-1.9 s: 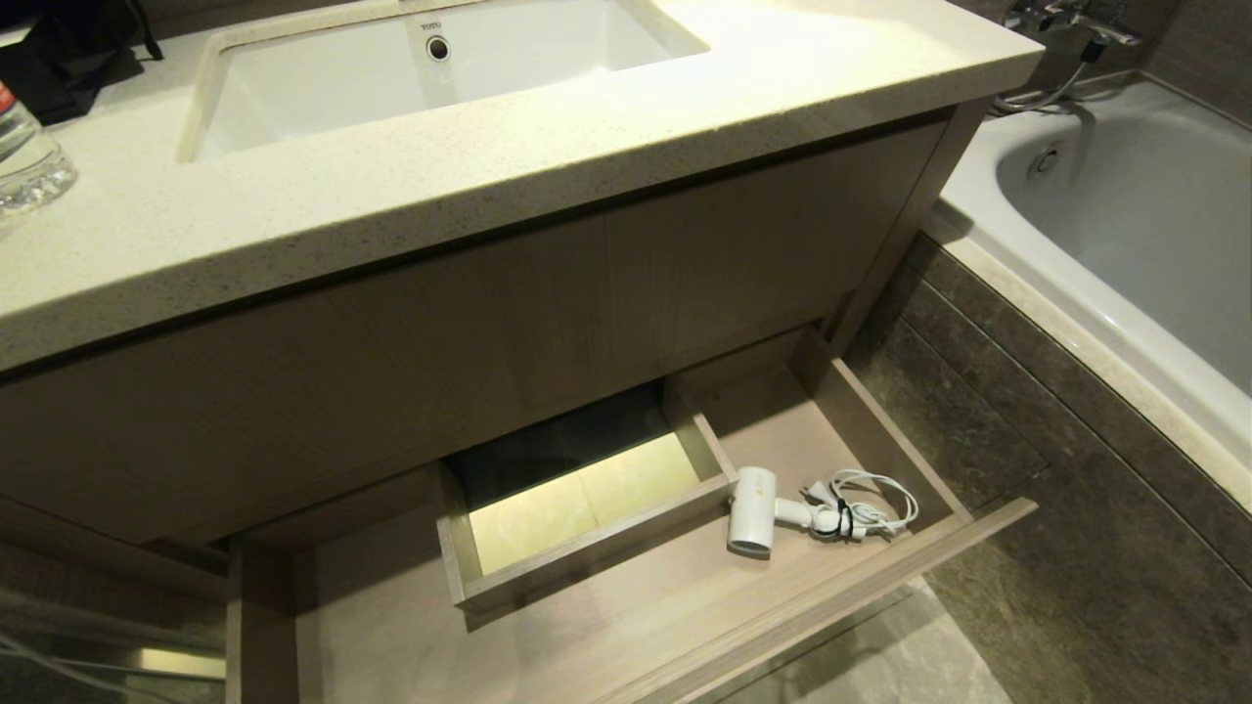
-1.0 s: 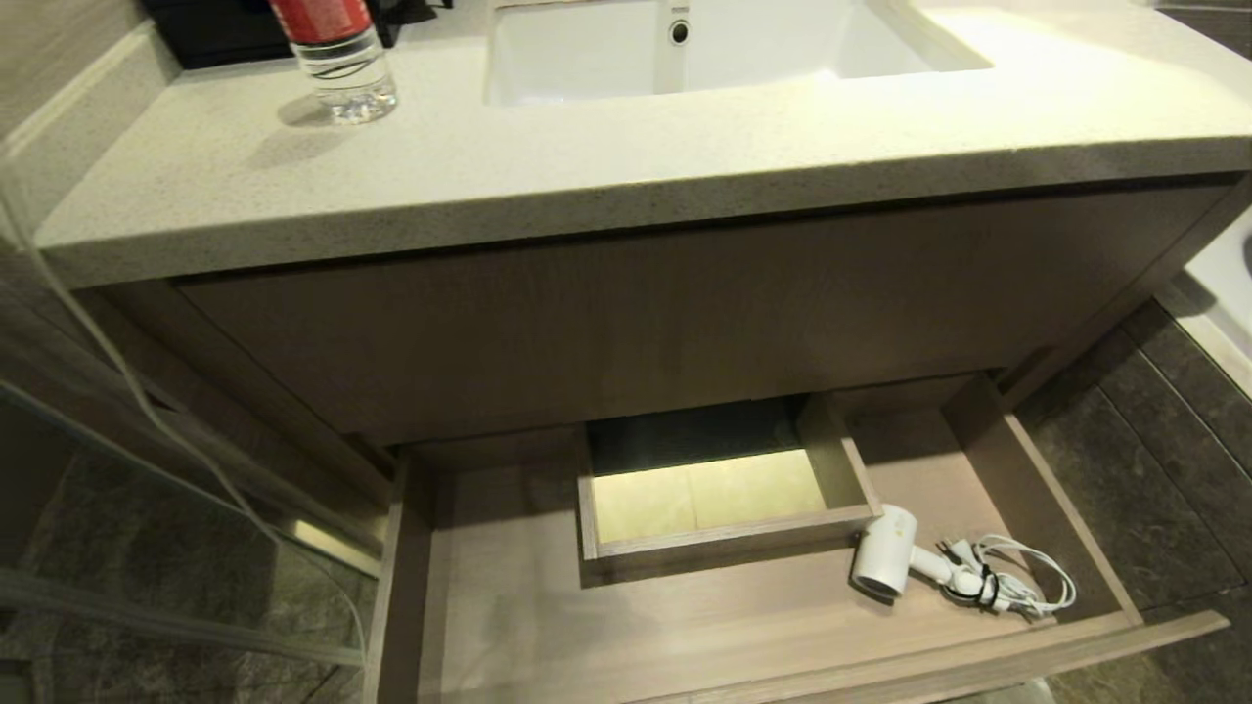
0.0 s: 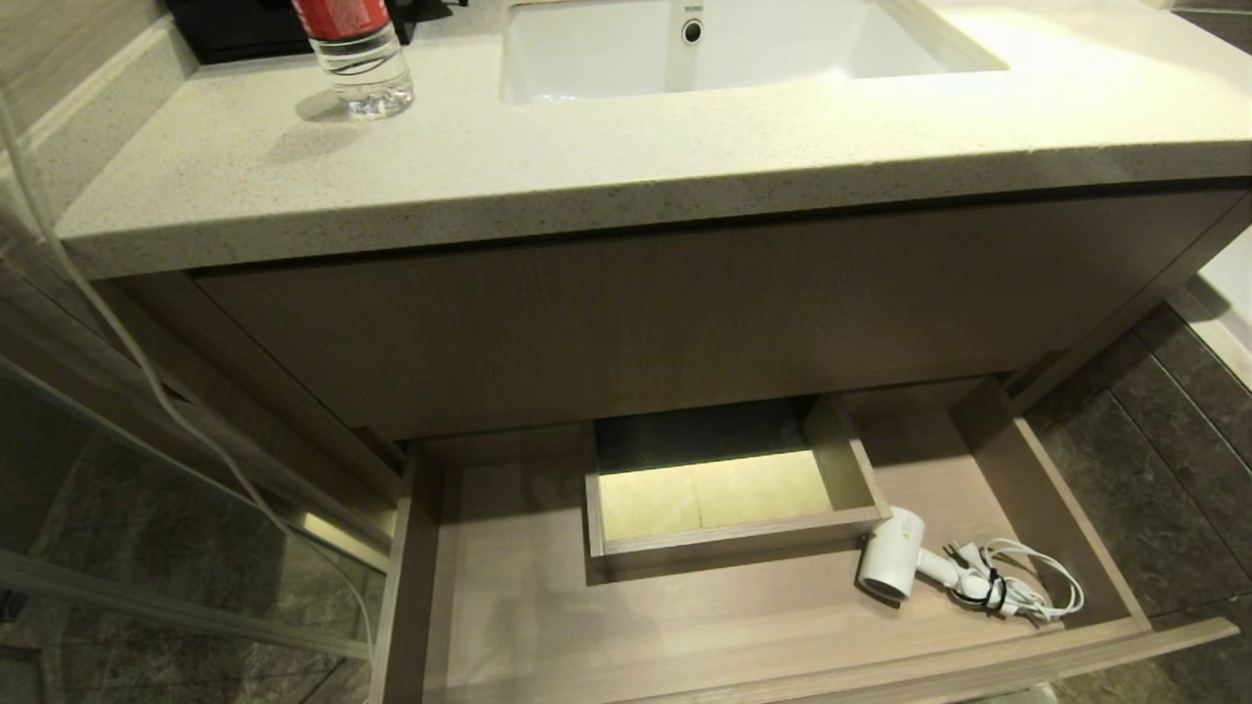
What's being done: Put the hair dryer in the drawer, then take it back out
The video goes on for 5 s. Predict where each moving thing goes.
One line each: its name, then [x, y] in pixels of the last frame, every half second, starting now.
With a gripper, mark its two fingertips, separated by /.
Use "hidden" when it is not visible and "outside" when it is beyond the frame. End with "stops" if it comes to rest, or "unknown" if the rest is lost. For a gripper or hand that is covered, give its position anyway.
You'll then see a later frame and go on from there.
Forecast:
wooden drawer: [763, 577] [829, 592] [855, 598] [821, 589] [787, 575] stops
white hair dryer: [941, 567] [1029, 626] [1064, 651] [1031, 626] [984, 594] [972, 587] stops

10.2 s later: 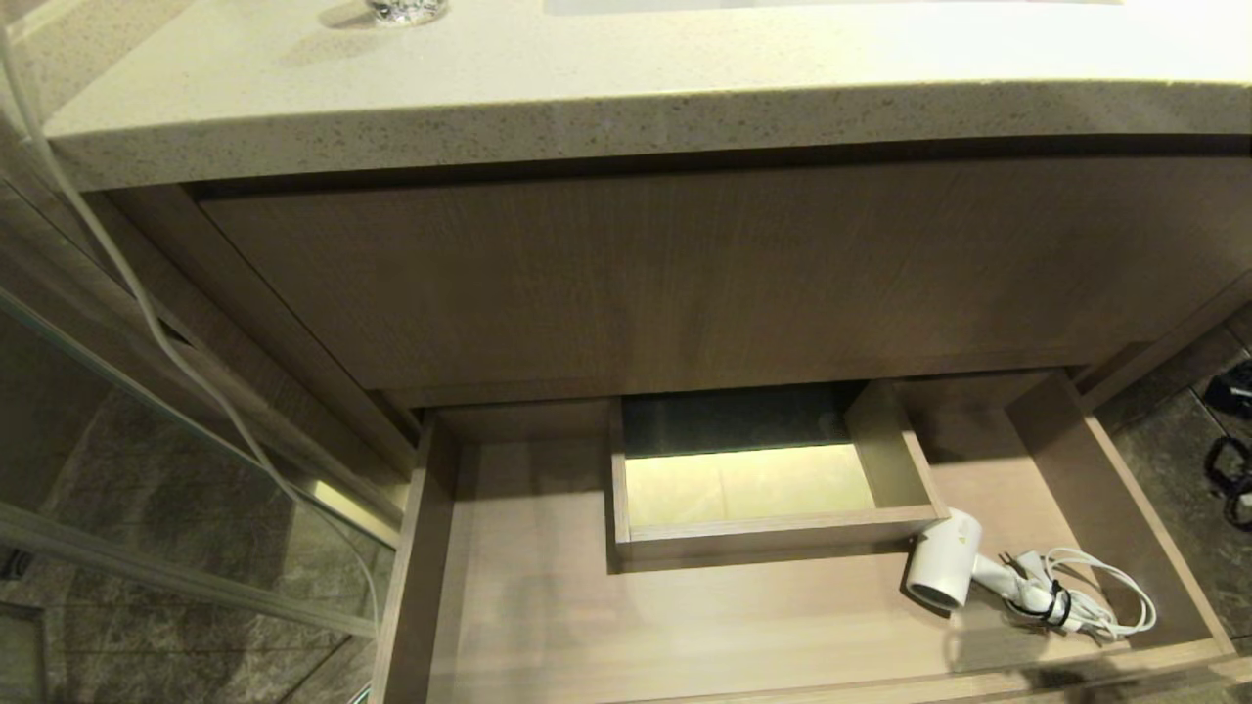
wooden drawer: [786, 559] [786, 559] [786, 559] [786, 559] [786, 559] [786, 559] [786, 559] [783, 550] [778, 536] [765, 499] [749, 454]
white hair dryer: [996, 579] [996, 579] [996, 579] [996, 579] [996, 579] [996, 579] [996, 579] [991, 567] [984, 547] [963, 500] [937, 444]
robot's right gripper: outside outside outside outside outside outside outside outside [1247, 638]/[1250, 637] [1193, 566]/[1195, 565] [1130, 478]/[1132, 477]

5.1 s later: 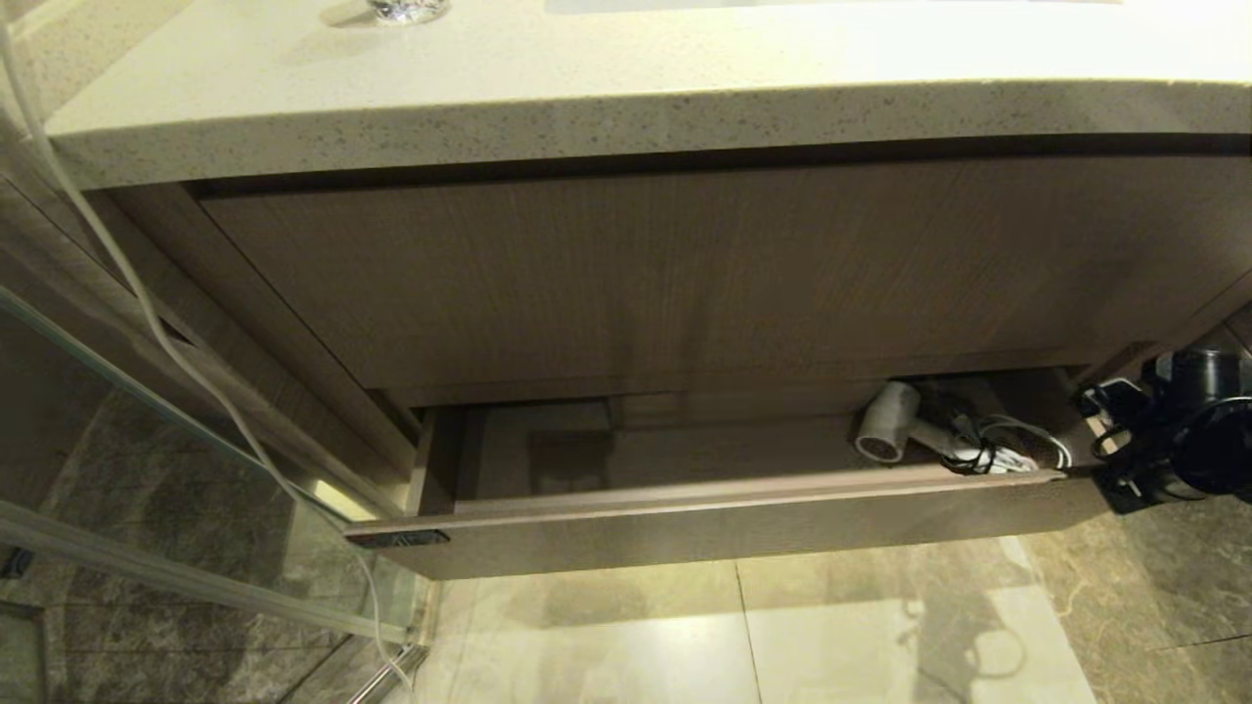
wooden drawer: [747, 448] [735, 410] [729, 390] stops
white hair dryer: [933, 436] [914, 401] hidden hidden hidden hidden hidden hidden hidden hidden hidden
robot's right gripper: [1124, 467]/[1127, 466] [1090, 407]/[1092, 407] [1066, 383]/[1068, 382] [1053, 388]/[1055, 387] [1038, 370]/[1039, 369] [1032, 370]/[1034, 369] [1041, 378]/[1043, 377] [1081, 371]/[1083, 370] [1086, 399]/[1089, 393] [1071, 477]/[1093, 383] [916, 500]/[913, 393]

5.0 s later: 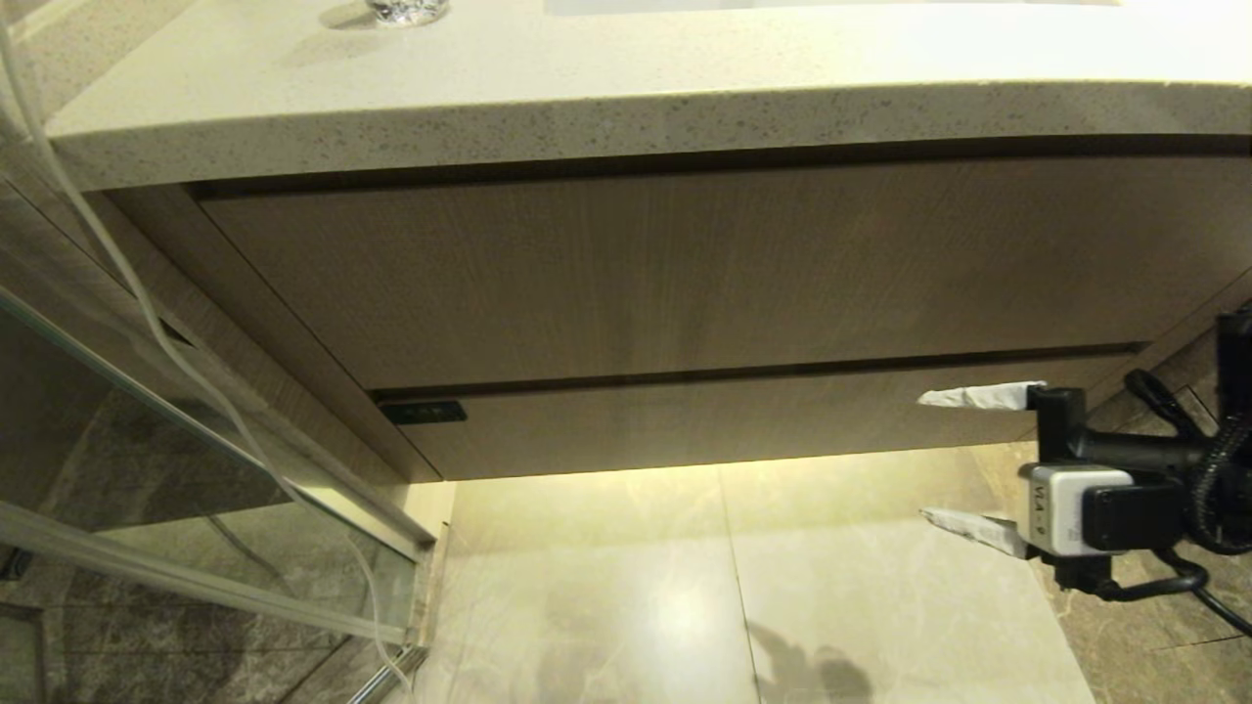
robot's right gripper: [916, 500]/[913, 393] [838, 476]/[830, 382] [832, 464]/[826, 380] [828, 456]/[824, 375] [825, 450]/[822, 369] [826, 445]/[825, 367] [823, 440]/[825, 365] [818, 441]/[822, 366] [818, 448]/[820, 374] [825, 470]/[824, 394] [835, 477]/[830, 400]

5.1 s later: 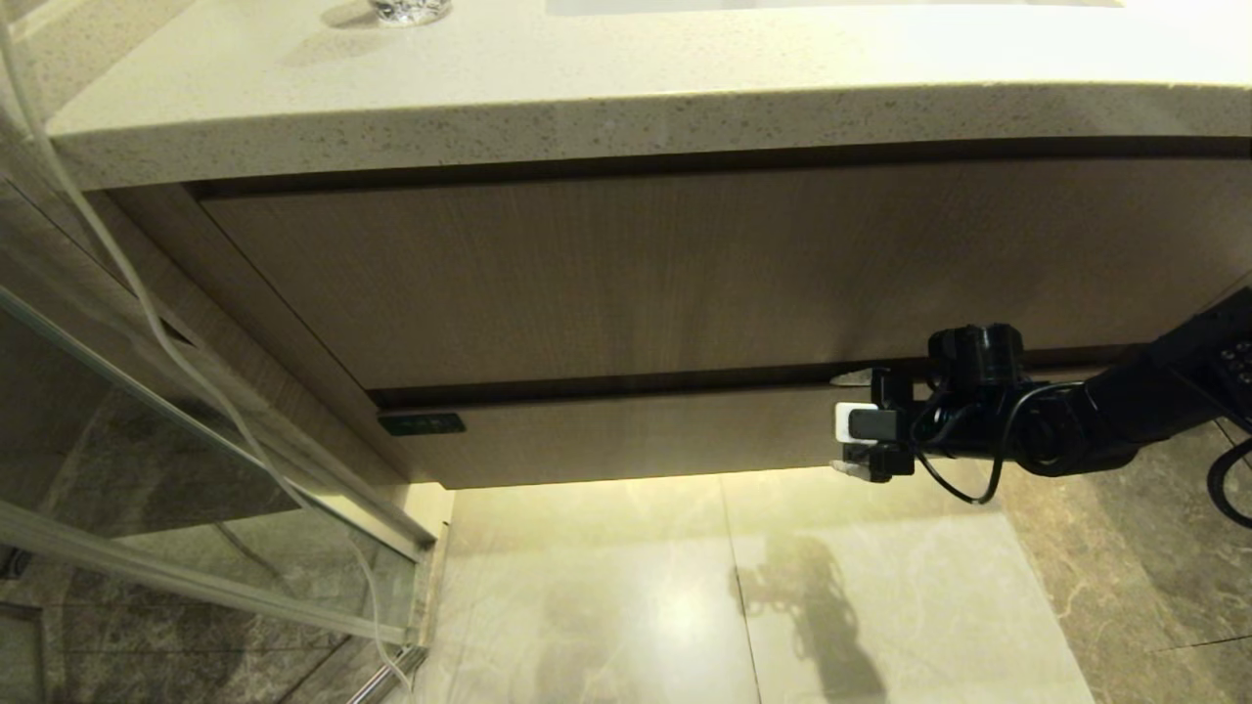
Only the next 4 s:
wooden drawer: [728, 389] [734, 404] [745, 442] [764, 497] [782, 551] [784, 556] stops
white hair dryer: hidden hidden [929, 428] [961, 498] [992, 567] [995, 574] stops
robot's right gripper: [836, 479]/[832, 402] [850, 489]/[843, 410] [878, 483]/[869, 396] [1013, 514]/[997, 387] [1210, 556]/[1242, 392] outside outside [1166, 381]/[1168, 379] [1091, 446]/[1092, 443]

